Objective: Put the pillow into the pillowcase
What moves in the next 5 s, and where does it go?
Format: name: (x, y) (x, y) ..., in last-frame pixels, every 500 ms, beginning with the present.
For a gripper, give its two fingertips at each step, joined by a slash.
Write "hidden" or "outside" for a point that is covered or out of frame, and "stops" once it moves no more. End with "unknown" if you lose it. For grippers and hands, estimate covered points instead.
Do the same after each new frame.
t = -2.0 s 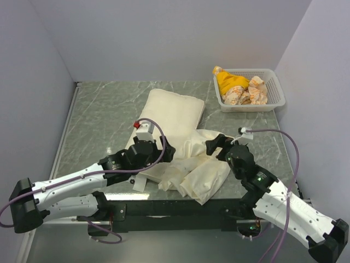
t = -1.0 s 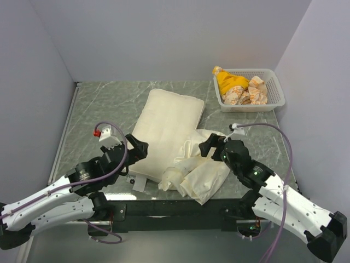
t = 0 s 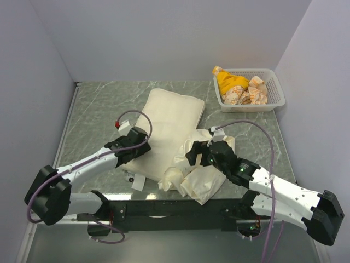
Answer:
cream pillow: (164, 135) (146, 122) (145, 118) stops
cream satin pillowcase: (199, 166) (196, 165) (196, 165) (196, 165) (197, 162) (180, 141) (184, 140) (189, 140) (192, 144) stops
robot's left gripper: (137, 151)/(147, 146) (118, 118)/(118, 118) (132, 129)/(147, 120) (146, 175)/(161, 171) (166, 174)/(167, 173) (160, 113)/(160, 113) (185, 68)/(185, 68) (150, 110)/(159, 107) (137, 142)/(150, 137) (149, 142)/(158, 138) (147, 138)/(147, 138)
robot's right gripper: (187, 154)/(203, 152) (182, 161)/(198, 156) (180, 177)/(196, 170) (193, 177)/(198, 175) (201, 168)/(201, 168) (215, 134)/(215, 134) (247, 93)/(247, 93) (218, 151)/(218, 151) (210, 155)/(217, 156) (187, 129)/(203, 126) (158, 134)/(172, 123)

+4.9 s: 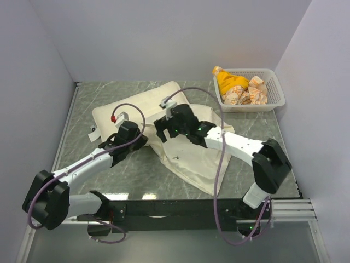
cream satin pillowcase: (192, 145) (192, 145) (195, 146) (183, 131) (190, 123) (217, 141) (209, 156) (208, 159) stops
robot's left gripper: (147, 138)/(147, 138) (140, 151)/(151, 142) (153, 145)/(154, 144) (140, 118)/(140, 118) (105, 103)/(105, 103) (140, 99)/(140, 99) (152, 118)/(156, 117) (135, 129)/(149, 122) (145, 157)/(159, 152) (149, 159)/(164, 154) (151, 159)/(163, 155)
robot's right gripper: (158, 134)/(172, 123) (162, 115)/(163, 115) (174, 108)/(174, 108) (230, 82)/(230, 82) (292, 84)/(292, 84) (299, 85)/(299, 85) (235, 108)/(253, 115) (207, 131)/(224, 136) (213, 127)/(224, 132) (208, 123)/(220, 129) (211, 132)/(211, 132)

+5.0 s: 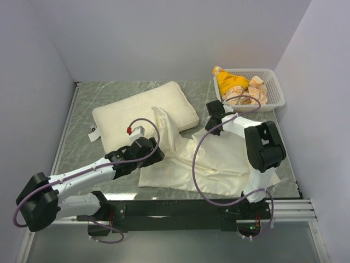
cream pillow: (145, 118) (145, 118) (145, 118) (145, 118) (145, 118) (144, 118) (133, 115) (130, 113) stops
cream satin pillowcase: (208, 159) (215, 161) (226, 163) (229, 164) stops
robot's left gripper: (150, 159)/(163, 154) (160, 165)/(160, 165) (185, 170)/(185, 170) (169, 164)/(186, 160) (132, 136)/(148, 126) (134, 135)/(135, 135) (109, 123)/(109, 123) (108, 120)/(120, 110) (133, 125)/(148, 118) (141, 123)/(156, 118) (155, 115)/(173, 113)
robot's right gripper: (210, 132)/(210, 132) (235, 132)/(235, 132) (263, 135)/(264, 136) (235, 120)/(249, 132) (183, 135)/(200, 137) (170, 151)/(183, 150) (182, 144)/(186, 144) (175, 152)/(183, 152) (177, 150)/(185, 150) (190, 153)/(190, 153) (211, 152)/(211, 152)

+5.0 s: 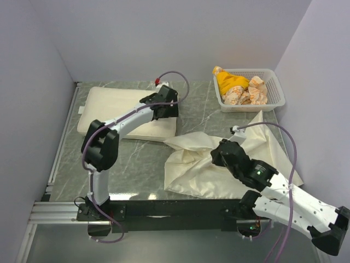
cream pillow: (130, 113) (121, 112) (115, 116) (118, 133) (123, 143) (129, 142) (133, 140) (137, 138) stops
robot's left gripper: (156, 115)/(173, 114) (160, 118)/(160, 118) (140, 116)/(140, 116) (139, 152)/(139, 152) (149, 160)/(149, 160) (166, 146)/(166, 146) (171, 146)/(171, 146) (172, 143)/(172, 143) (169, 140)/(169, 140) stops
robot's right gripper: (212, 152)/(212, 152) (209, 157)/(209, 157) (197, 145)/(197, 145) (191, 135)/(191, 135) (190, 134)/(190, 134) (189, 143)/(189, 143) (187, 157)/(194, 156) (175, 172)/(180, 171) (171, 167)/(181, 168) (176, 164)/(176, 164) (181, 161)/(185, 161)

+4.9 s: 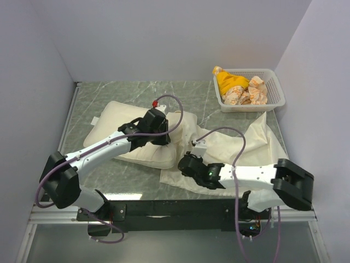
cream pillow: (137, 135) (137, 135) (138, 134) (142, 133) (148, 136) (152, 138) (153, 139) (153, 139) (153, 141) (160, 144) (161, 143)
cream satin pillowcase: (230, 161) (230, 161) (230, 161) (231, 161) (233, 162) (234, 165) (234, 166) (234, 167) (234, 165) (236, 161) (237, 161)
robot's left gripper: (170, 141)/(170, 141) (170, 141)/(170, 141) (171, 138)/(172, 138) (177, 138)/(177, 138) (182, 148)/(182, 148) (175, 154)/(188, 151) (135, 148)/(149, 137) (129, 160)/(142, 148) (142, 154)/(142, 154) (155, 162)/(157, 161) (122, 165)/(133, 150)
robot's right gripper: (183, 164)/(184, 164) (178, 160)/(187, 159) (184, 159)/(184, 159) (185, 167)/(185, 167) (187, 158)/(187, 158) (189, 164)/(199, 163) (201, 135)/(215, 137) (196, 138)/(209, 138) (192, 124)/(192, 124) (173, 125)/(173, 125) (172, 121)/(187, 119)

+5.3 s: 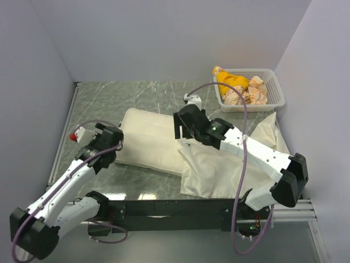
cream pillow: (162, 142) (163, 142) (162, 141) (153, 138) (148, 133) (150, 138) (151, 139) (150, 142) (145, 137) (138, 129) (138, 124)
cream satin pillowcase: (237, 161) (237, 161) (233, 161) (225, 163) (220, 166) (221, 165) (223, 163) (224, 155) (215, 145) (211, 142) (212, 142)
robot's left gripper: (102, 150)/(112, 133) (115, 149)/(127, 137) (129, 142)/(129, 142) (120, 123)/(120, 123) (116, 119)/(116, 119) (113, 128)/(113, 128) (113, 130)/(113, 130) (113, 135)/(113, 135) (112, 143)/(125, 135) (124, 136)/(143, 133) (132, 138)/(152, 139)
robot's right gripper: (177, 131)/(194, 128) (177, 149)/(193, 145) (176, 147)/(176, 147) (155, 131)/(155, 131) (165, 139)/(179, 135) (164, 184)/(183, 174) (177, 174)/(180, 173) (178, 138)/(178, 138) (173, 138)/(173, 138) (164, 131)/(164, 131) (168, 122)/(168, 122)

